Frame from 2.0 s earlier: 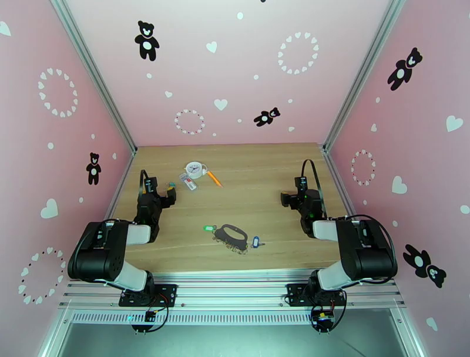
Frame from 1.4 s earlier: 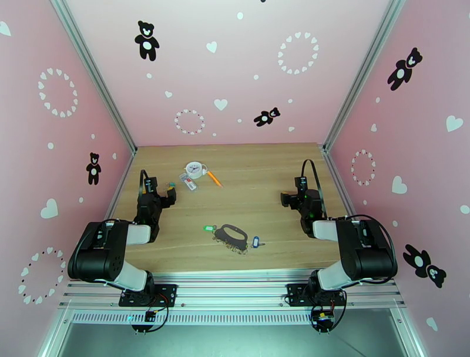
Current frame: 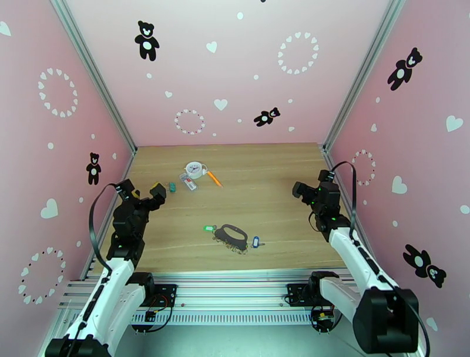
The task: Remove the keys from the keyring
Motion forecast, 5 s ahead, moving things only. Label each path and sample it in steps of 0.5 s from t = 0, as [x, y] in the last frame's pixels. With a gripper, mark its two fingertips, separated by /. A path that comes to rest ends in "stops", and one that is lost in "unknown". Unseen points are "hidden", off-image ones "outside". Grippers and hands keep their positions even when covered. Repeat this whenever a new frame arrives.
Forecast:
left gripper: [136, 191]/[159, 184] [148, 195]/[170, 191] [196, 210]/[207, 218] [239, 223]/[239, 240] [251, 232]/[247, 246] [256, 236]/[251, 248] [255, 237]/[250, 247] [252, 238]/[247, 248] [251, 241]/[246, 249] [251, 242]/[247, 250] [250, 245]/[248, 248]
right gripper: [296, 188]/[317, 184] [286, 201]/[306, 192] [277, 216]/[296, 206] [271, 228]/[288, 216] [273, 230]/[290, 218] stops

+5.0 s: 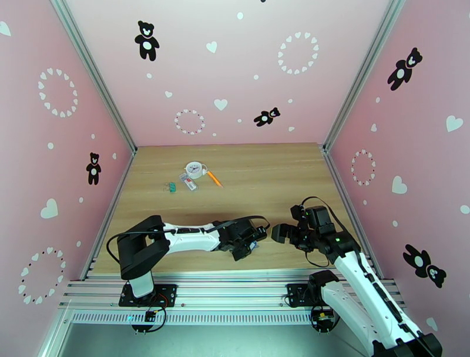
metal keyring plate with rings: hidden hidden hidden hidden hidden [229, 237] [229, 236] [232, 231] [238, 224] [241, 216] [247, 214]
key with blue tag: [252, 246] [252, 246] [252, 246] [252, 246] [252, 246] [251, 246] [249, 242] [242, 232] [242, 220] [246, 212] [250, 210]
key with green tag: hidden hidden hidden hidden hidden hidden hidden [220, 239] [236, 237] [233, 230] [246, 232]
left gripper: [250, 245]/[248, 248] [250, 245]/[248, 248] [250, 245]/[248, 248] [250, 245]/[248, 248] [250, 245]/[248, 248] [248, 244]/[246, 247] [246, 238]/[245, 241] [243, 225]/[241, 228] [242, 214]/[240, 217] [245, 207]/[244, 209] [249, 203]/[248, 206]
right gripper: [274, 231]/[292, 219] [274, 231]/[292, 219] [274, 231]/[292, 219] [274, 231]/[292, 219] [274, 231]/[292, 219] [274, 230]/[292, 218] [274, 226]/[292, 214] [270, 217]/[289, 205] [263, 211]/[277, 199] [256, 213]/[268, 198] [251, 218]/[261, 201]

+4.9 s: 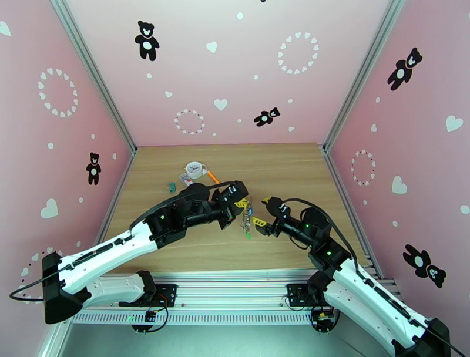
key with blue tag: [250, 210] [252, 210] [250, 209] [250, 209] [251, 208] [253, 206] [256, 201] [257, 194] [253, 200] [251, 203] [248, 206]
key with green tag: [248, 234] [242, 225] [243, 232] [244, 230] [243, 232] [245, 237] [247, 234] [241, 227] [262, 221] [249, 231] [237, 238]
left gripper: [249, 203]/[248, 206] [251, 202]/[250, 205] [250, 201]/[249, 203] [250, 201]/[249, 203] [250, 201]/[249, 203] [248, 199]/[247, 203] [240, 194]/[241, 200] [232, 190]/[235, 197] [230, 196]/[240, 212] [236, 197]/[245, 213] [241, 197]/[249, 214]
right gripper: [252, 218]/[261, 201] [250, 217]/[258, 201] [249, 216]/[254, 203] [250, 213]/[253, 205] [250, 211]/[251, 207] [250, 210]/[252, 206] [254, 204]/[255, 201] [256, 197]/[257, 194] [252, 201]/[252, 198] [249, 204]/[249, 201] [248, 206]/[248, 203]

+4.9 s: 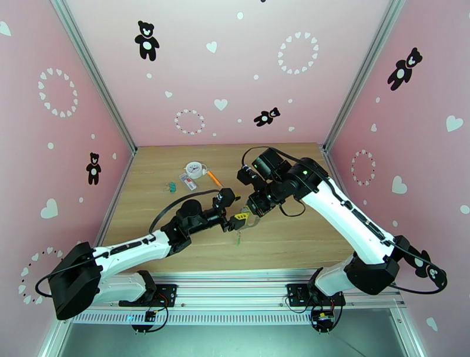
metal keyring plate with rings: [248, 217] [247, 215] [248, 214] [253, 217] [251, 216] [251, 214] [250, 212] [250, 211] [250, 210] [249, 207] [249, 203]
key with blue tag: [248, 206] [247, 206] [246, 206] [250, 204] [251, 204] [251, 202] [252, 201] [254, 200] [255, 198] [255, 196] [254, 193]
key with green tag: [239, 239] [233, 235] [232, 232] [248, 228] [246, 232] [248, 227] [247, 223] [244, 223] [241, 221] [242, 215] [243, 209]
left gripper: [241, 198]/[249, 214] [241, 197]/[248, 212] [241, 197]/[248, 212] [244, 198]/[252, 215] [244, 196]/[251, 210] [245, 197]/[249, 207] [247, 198]/[250, 205] [249, 198]/[251, 203] [251, 197]/[252, 200] [251, 192]/[251, 195] [251, 186]/[251, 189]
right gripper: [248, 206]/[248, 203] [248, 206]/[248, 203] [248, 206]/[248, 203] [249, 205]/[249, 202] [249, 205]/[249, 202] [250, 204]/[250, 201] [251, 203]/[251, 199] [253, 202]/[253, 198] [254, 200]/[255, 195] [256, 197]/[257, 190] [258, 194]/[259, 186]

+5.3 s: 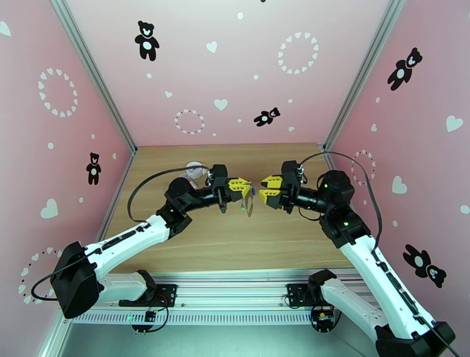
metal keyring plate with rings: [249, 201] [251, 200] [251, 203] [253, 203] [256, 202] [252, 203] [248, 216] stops
key with green tag: [243, 206] [253, 213] [245, 214] [248, 213] [259, 211] [243, 215] [240, 228] [248, 224] [244, 224] [240, 223] [235, 231]
left gripper: [251, 183]/[250, 186] [253, 182]/[253, 185] [255, 183]/[255, 186] [255, 182]/[255, 185] [256, 182]/[256, 185] [251, 181]/[251, 190] [235, 195]/[238, 203] [236, 201]/[239, 210] [241, 201]/[242, 208] [246, 202]/[245, 205] [247, 201]/[246, 204]
right gripper: [259, 192]/[261, 183] [257, 189]/[258, 183] [257, 186]/[257, 183] [257, 185]/[257, 182] [256, 185]/[256, 182] [256, 184]/[256, 181] [248, 200]/[248, 198] [247, 206]/[247, 203] [247, 206]/[247, 203] [247, 206]/[247, 203] [251, 204]/[253, 196]

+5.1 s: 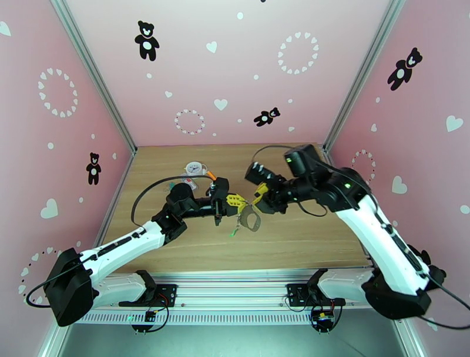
metal keyring plate with rings: [249, 217] [253, 211] [259, 198] [260, 198] [255, 202] [256, 200] [259, 197] [260, 194] [259, 194] [262, 196] [262, 197]
key with green tag: [234, 233] [245, 228] hidden [252, 208] [247, 214] [249, 214] [254, 212] [254, 209] [249, 207] [256, 213] [255, 212]
left gripper: [247, 201]/[246, 204] [250, 193]/[249, 196] [257, 184]/[256, 187] [259, 184]/[258, 187] [260, 184]/[259, 187] [259, 181]/[259, 184] [258, 179]/[258, 182] stops
right gripper: [252, 203]/[255, 194] [259, 201]/[262, 193] [253, 214]/[255, 207] [264, 200]/[268, 194] [260, 204]/[265, 197] [260, 198]/[265, 191] [263, 188]/[267, 181] [263, 180]/[268, 173] [256, 181]/[261, 175] [257, 185]/[261, 178] [260, 186]/[264, 180]

